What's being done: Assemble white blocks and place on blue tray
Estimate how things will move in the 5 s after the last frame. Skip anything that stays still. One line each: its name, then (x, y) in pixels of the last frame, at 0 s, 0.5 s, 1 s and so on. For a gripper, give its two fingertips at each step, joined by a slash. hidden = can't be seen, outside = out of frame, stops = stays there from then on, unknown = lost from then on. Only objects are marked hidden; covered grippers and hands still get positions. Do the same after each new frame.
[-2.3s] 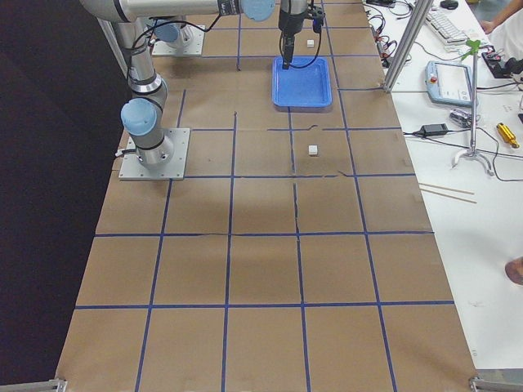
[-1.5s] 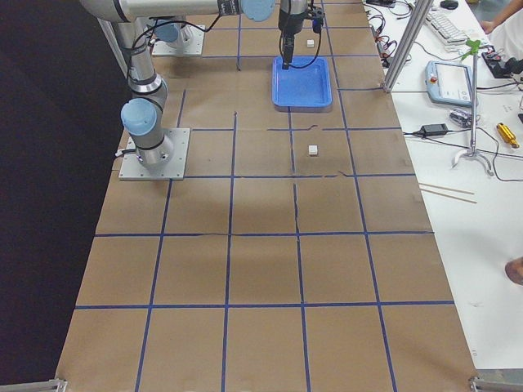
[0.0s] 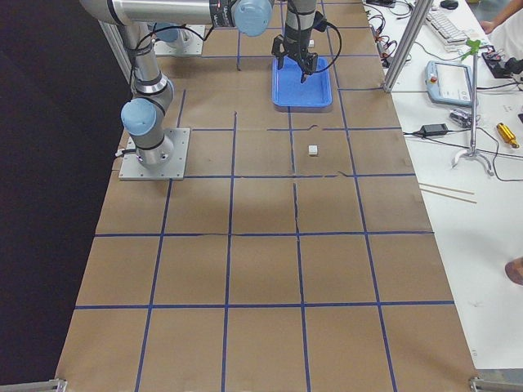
robot's left gripper: outside outside outside outside outside outside/(298, 5) (317, 6)/(306, 14) (323, 18)/(314, 27) (317, 34)/(311, 42) (312, 38)/(307, 46) (312, 38)/(308, 45)
robot's right gripper: (281, 69)/(302, 82) (286, 89)/(313, 93) (292, 106)/(318, 105) (298, 121)/(322, 119) (304, 135)/(327, 134) (307, 143)/(329, 143) (304, 148)/(325, 148) (299, 150)/(320, 149) (304, 150)/(319, 149) (308, 150)/(317, 149) (317, 148)/(326, 147)

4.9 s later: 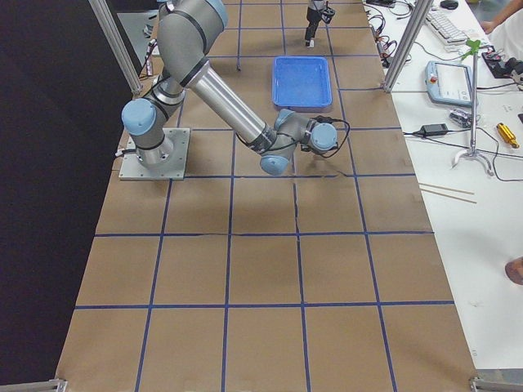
white block: hidden hidden (316, 116) (311, 104) (309, 101) (306, 99) (304, 98) (302, 97) (299, 95) (296, 92) (295, 91)
robot's left gripper: (312, 38)/(308, 45) (311, 41)/(309, 45) (313, 37)/(311, 40) (313, 45)/(308, 47) (304, 62)/(297, 63) (299, 75)/(292, 74) (294, 84)/(287, 83) (302, 79)/(284, 78) (305, 53)/(286, 53) (297, 17)/(277, 18) outside/(281, 5)
robot's right gripper: (314, 149)/(322, 149) (320, 138)/(329, 138) (311, 114)/(320, 113) (304, 97)/(313, 95) (301, 96)/(310, 95) (300, 96)/(310, 95) (299, 96)/(308, 95) (297, 95)/(306, 95) (294, 94)/(303, 94) (292, 91)/(301, 91) (290, 86)/(298, 86)

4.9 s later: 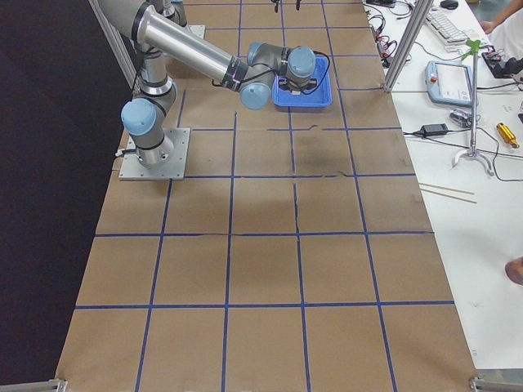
robot's left gripper: (297, 3)/(280, 8) outside outside outside outside stops

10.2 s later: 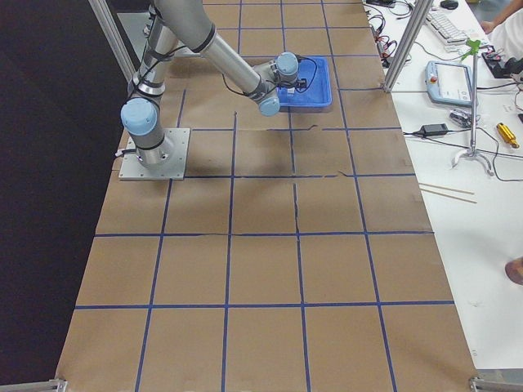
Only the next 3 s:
robot's right gripper: (281, 87)/(299, 88) (282, 86)/(300, 88) (284, 83)/(303, 85) (289, 78)/(308, 84) (290, 71)/(306, 84) (288, 60)/(294, 78) (287, 51)/(285, 68)

